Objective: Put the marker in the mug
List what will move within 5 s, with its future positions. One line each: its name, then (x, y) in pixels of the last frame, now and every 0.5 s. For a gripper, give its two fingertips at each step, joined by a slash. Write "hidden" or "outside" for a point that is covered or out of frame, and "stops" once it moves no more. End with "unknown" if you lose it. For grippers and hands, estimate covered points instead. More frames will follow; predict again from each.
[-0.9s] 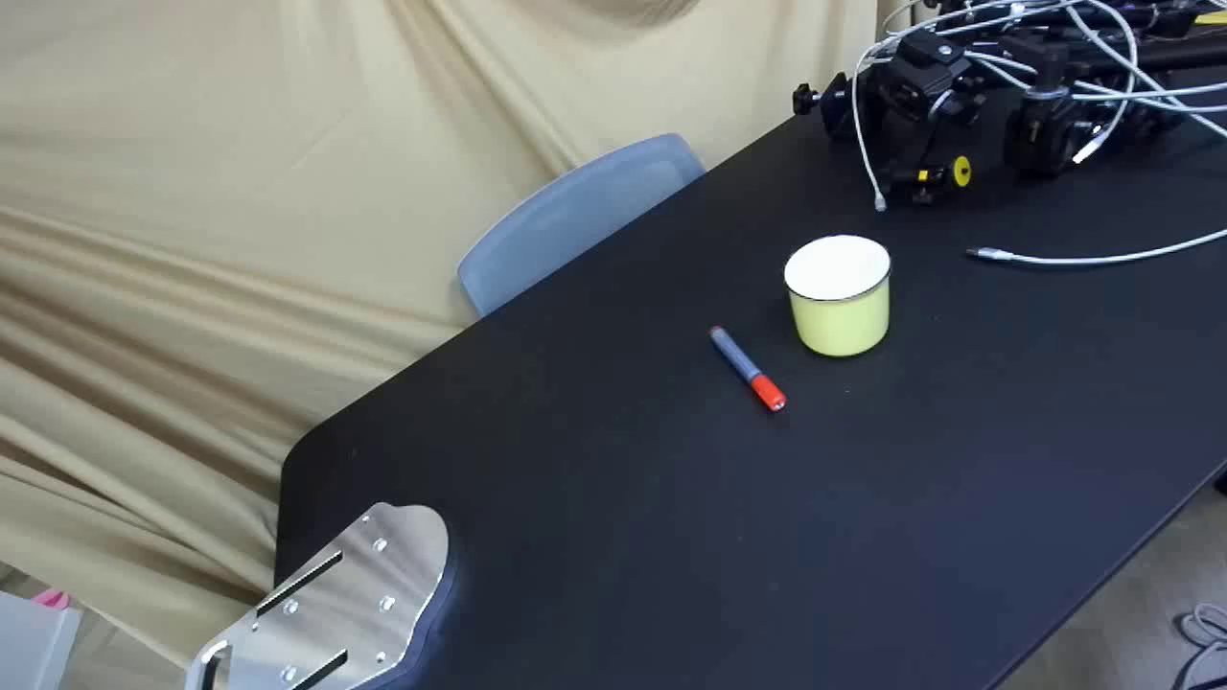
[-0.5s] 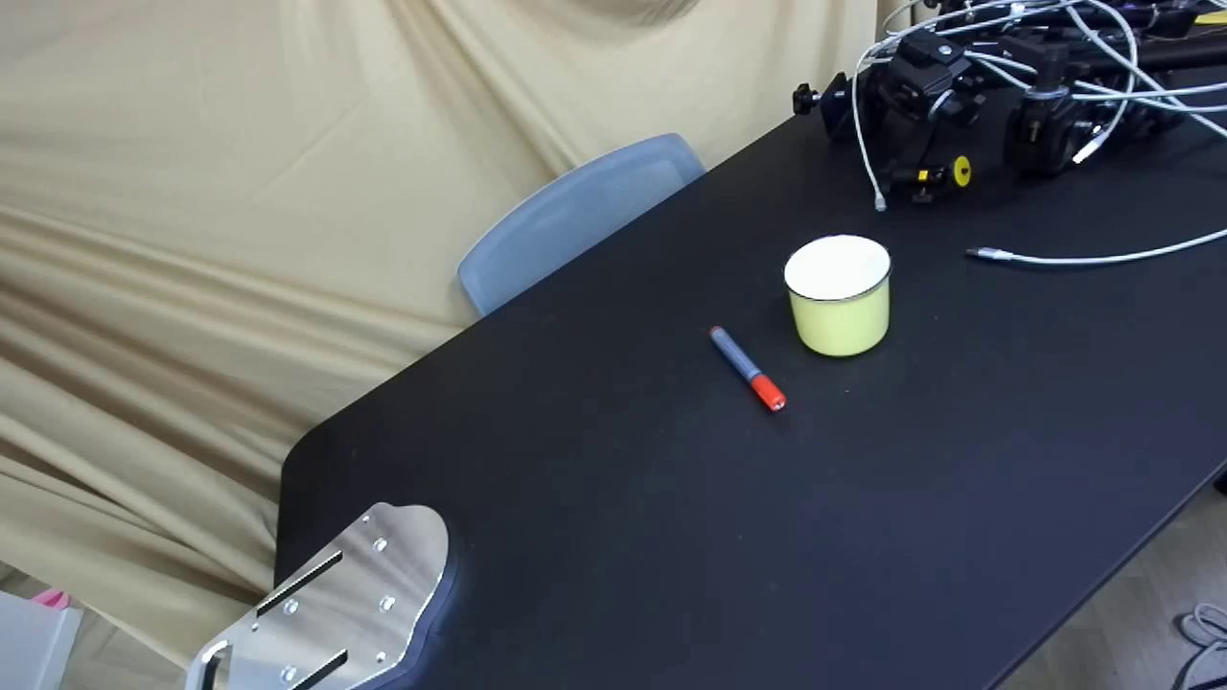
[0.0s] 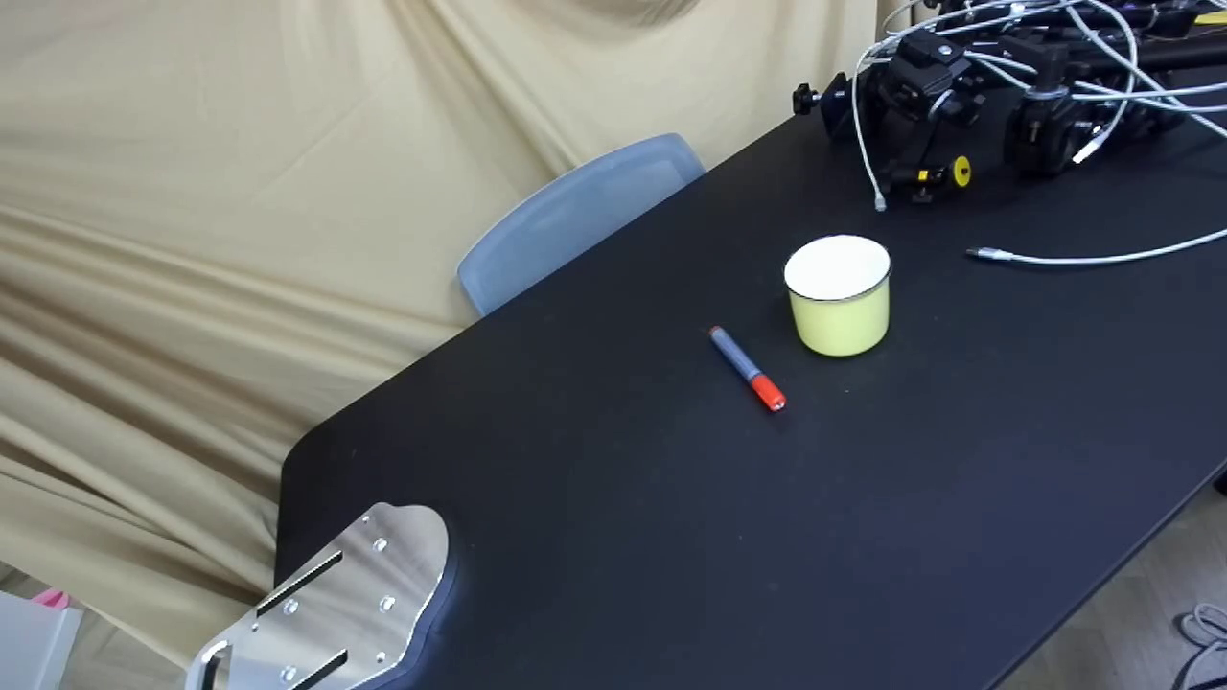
gripper: outside outside outside (963, 63)/(856, 110) (962, 84)/(860, 133) (872, 211)/(793, 266) (803, 282)/(734, 342) (809, 275)/(742, 336) (779, 295)/(716, 359) (752, 335)/(688, 392) (752, 371)/(685, 423)

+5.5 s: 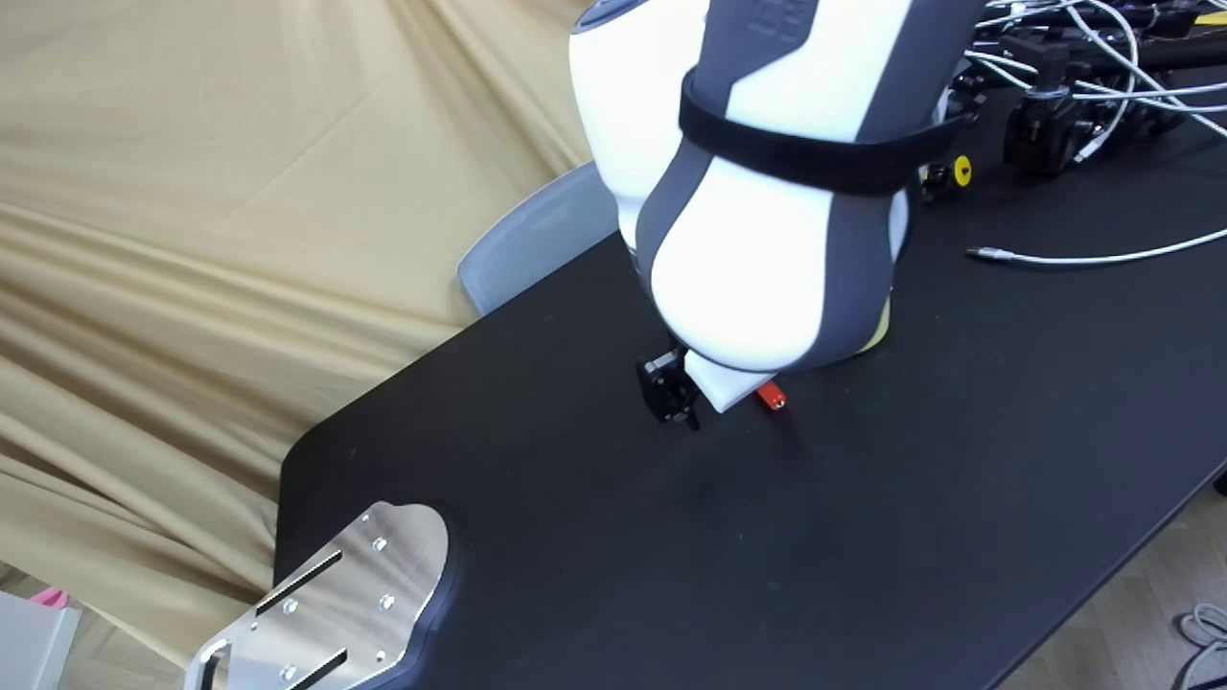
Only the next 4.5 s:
grey marker with red cap: (748, 368) (746, 369) (745, 369) (740, 371) (726, 365) (778, 269) (836, 213) (858, 217) (868, 237) (874, 251)
gripper: (765, 371)/(693, 420) (789, 366)/(718, 410) (780, 383)/(746, 403) (766, 390)/(749, 401) (761, 383)/(743, 397) (817, 270)/(802, 289) (884, 199)/(869, 218) (952, 178)/(937, 194) (957, 228)/(941, 242) (901, 243)/(885, 254)

